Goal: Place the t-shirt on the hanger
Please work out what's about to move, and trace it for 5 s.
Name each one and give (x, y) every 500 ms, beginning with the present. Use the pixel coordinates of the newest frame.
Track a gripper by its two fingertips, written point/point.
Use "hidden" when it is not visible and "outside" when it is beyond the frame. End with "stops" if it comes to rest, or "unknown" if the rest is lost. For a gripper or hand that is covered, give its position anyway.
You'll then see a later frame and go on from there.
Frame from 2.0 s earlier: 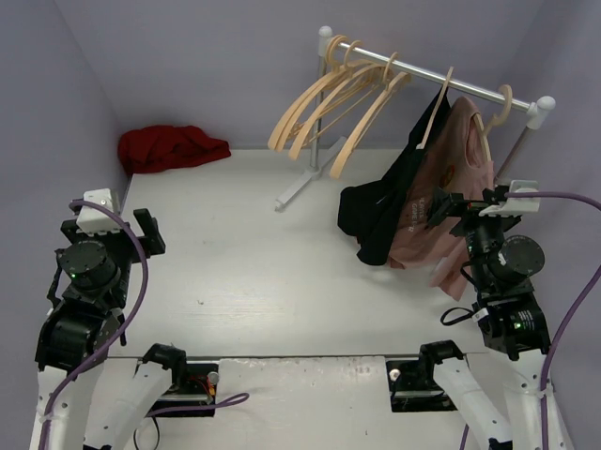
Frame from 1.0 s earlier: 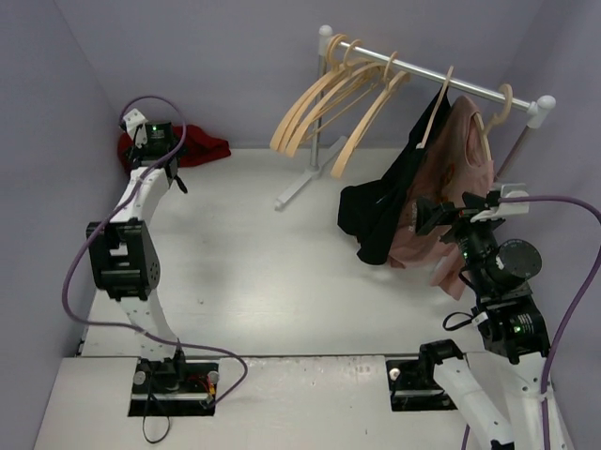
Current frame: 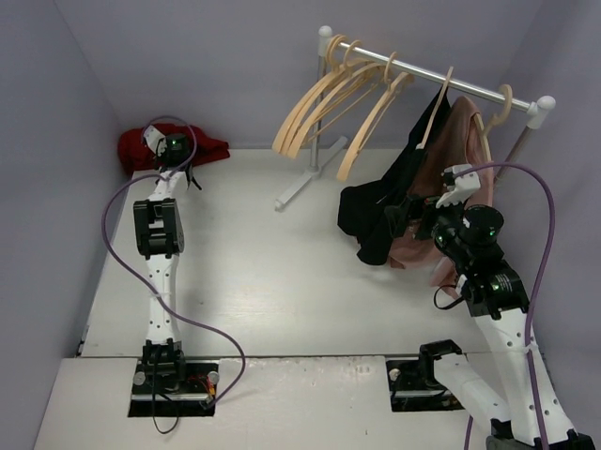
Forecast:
red t-shirt: (170, 147) (207, 183) (251, 223) (255, 229) (253, 229) (254, 228) stops
robot's left gripper: (176, 159)/(176, 159) (216, 206)/(216, 206) (228, 231)/(244, 225) (235, 242)/(252, 243) (249, 231)/(265, 236) (252, 233)/(269, 238) (256, 238)/(272, 243) (254, 234)/(271, 238) (261, 232)/(278, 236) (266, 221)/(283, 226) (263, 217)/(279, 224)
robot's right gripper: (387, 207)/(421, 202) (384, 210)/(418, 201) (349, 233)/(375, 219) (310, 261)/(323, 255) (308, 262)/(318, 260) (313, 253)/(315, 252) (318, 233)/(318, 233) (317, 228)/(317, 228) (313, 224)/(313, 224) stops

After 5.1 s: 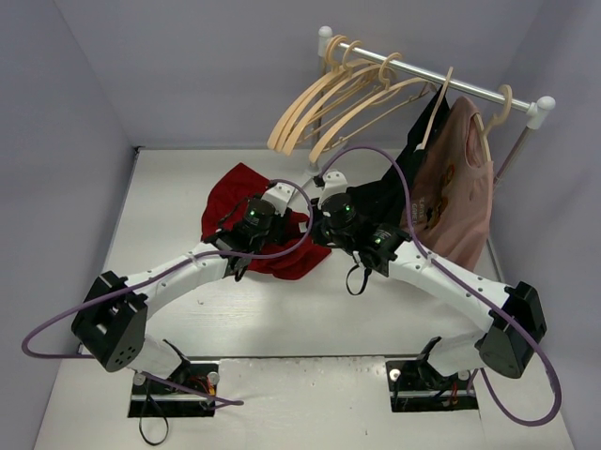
red t-shirt: (258, 227) (260, 221) (260, 207) (259, 242) (258, 270) (259, 268) (259, 266) (257, 253) (250, 192) (249, 220) (251, 280)
robot's left gripper: (265, 216)/(274, 220) (255, 191)/(255, 191) (207, 130)/(207, 130) (215, 218)/(215, 218) (228, 258)/(228, 258) (223, 235)/(223, 235) (217, 228)/(217, 228) (213, 229)/(213, 229) (187, 140)/(187, 140) (159, 97)/(159, 97) (218, 255)/(218, 255)
robot's right gripper: (309, 225)/(309, 225) (304, 221)/(304, 221) (282, 140)/(282, 140) (266, 214)/(266, 214) (276, 262)/(287, 258) (276, 265)/(290, 262) (276, 263)/(288, 260) (281, 256)/(281, 256) (279, 141)/(279, 141) (288, 100)/(288, 100) (296, 244)/(296, 244)

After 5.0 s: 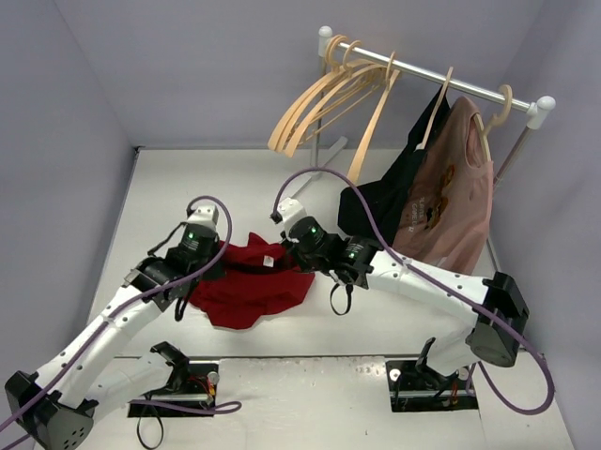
robot's left gripper: (219, 262)/(219, 262) (227, 267)/(227, 267) (233, 247)/(233, 247) (231, 247)/(231, 247) (227, 249)/(227, 249) stops
robot's right gripper: (297, 250)/(297, 250) (299, 271)/(302, 269) (292, 234)/(313, 227) (331, 140)/(367, 147) (341, 111)/(371, 124) (357, 128)/(383, 139) (370, 122)/(397, 134) (361, 98)/(392, 113) (353, 114)/(379, 126) (365, 126)/(382, 134) (380, 125)/(383, 126)

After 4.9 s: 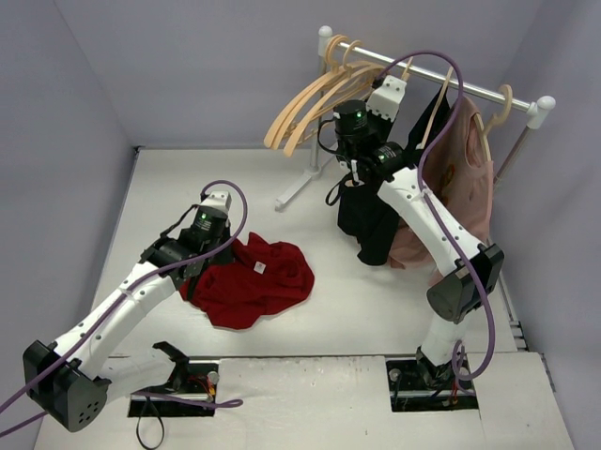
red t-shirt: (248, 282) (248, 282) (248, 282) (246, 281) (242, 278) (239, 275) (239, 275) (239, 275) (239, 275) (239, 273) (235, 258)
beige hanger: (385, 124) (385, 122) (388, 118) (366, 176) (331, 232) (315, 260) (315, 252) (313, 249) (310, 250) (303, 244) (289, 226)
robot's left gripper: (226, 250)/(226, 250) (226, 250)/(226, 250) (226, 250)/(226, 250) (222, 245)/(222, 245) (219, 233)/(219, 233) (217, 222)/(217, 222) (215, 228)/(215, 228) (213, 230)/(213, 230) (219, 230)/(219, 230) (224, 226)/(224, 226) (224, 194)/(224, 194)
robot's right gripper: (379, 124)/(383, 126) (382, 124)/(385, 126) (384, 120)/(387, 121) (372, 180)/(375, 181) (349, 236)/(352, 235) (336, 260)/(338, 258) (339, 252)/(341, 250) (338, 249)/(340, 247) (334, 250)/(336, 248) (325, 246)/(327, 244) (311, 231)/(313, 228)

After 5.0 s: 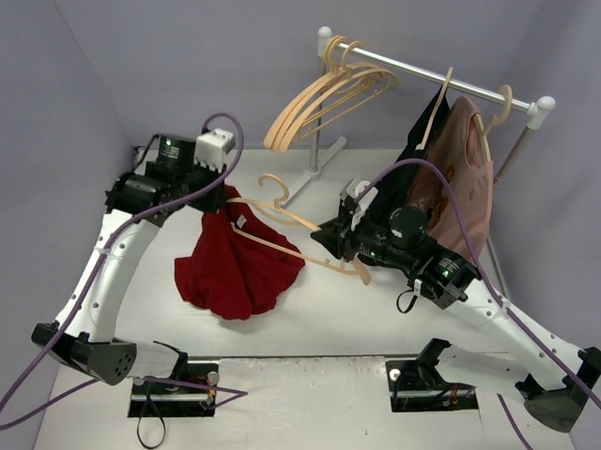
red t-shirt: (236, 261) (221, 222) (226, 234) (223, 245) (223, 235) (240, 214) (259, 216) (250, 225) (226, 208) (220, 207) (218, 211)
beige hanger: (290, 228) (279, 198) (283, 206) (265, 230) (267, 208) (291, 192) (292, 209) (276, 217) (264, 183) (257, 179) (259, 180)
robot's left gripper: (224, 199)/(224, 199) (226, 170)/(226, 170) (221, 193)/(221, 193) (200, 204)/(200, 204) (211, 190)/(211, 190) (231, 155)/(231, 155) (224, 196)/(224, 196) (224, 192)/(224, 192) (224, 161)/(224, 161) (216, 160)/(222, 164) (196, 161)/(209, 170)
robot's right gripper: (312, 233)/(314, 230) (300, 203)/(303, 200) (303, 207)/(305, 204) (290, 230)/(291, 228) (286, 222)/(287, 219) (334, 178)/(336, 176) (316, 219)/(318, 216) (296, 218)/(297, 216) (286, 177)/(287, 175) (281, 181)/(281, 179) (279, 180)/(279, 178)

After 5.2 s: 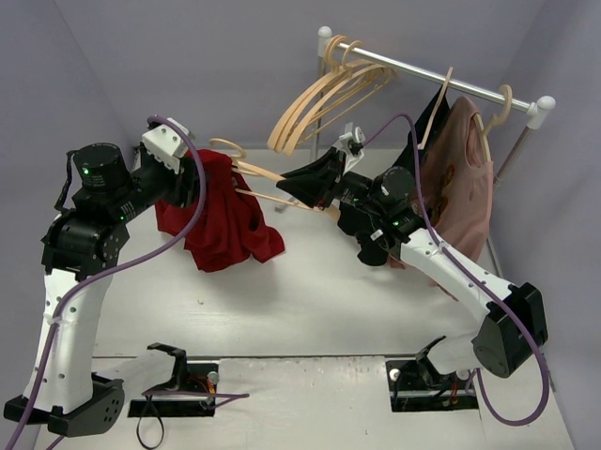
red t-shirt: (218, 213) (215, 219) (213, 224) (213, 232) (214, 236) (214, 240) (214, 245) (215, 247) (216, 251) stops
beige hanger: (259, 181) (254, 189) (252, 198) (252, 205) (254, 209) (255, 212) (256, 213) (253, 212) (249, 210) (243, 207) (240, 206)
robot's left gripper: (192, 162)/(205, 172) (189, 157)/(207, 177) (201, 169)/(215, 191) (212, 188)/(220, 206) (220, 199)/(223, 208) (227, 202)/(230, 214) (230, 212)/(231, 214) (230, 214)/(230, 216) (231, 216)/(232, 217) (226, 215)/(227, 217) (224, 215)/(225, 217)
robot's right gripper: (279, 182)/(280, 180) (277, 188)/(277, 186) (276, 197)/(276, 195) (280, 201)/(280, 199) (281, 205)/(281, 203) (281, 203)/(281, 201) (285, 199)/(285, 188) (337, 167)/(357, 152) (286, 231)/(304, 226) (262, 237)/(281, 235) (258, 236)/(275, 233)

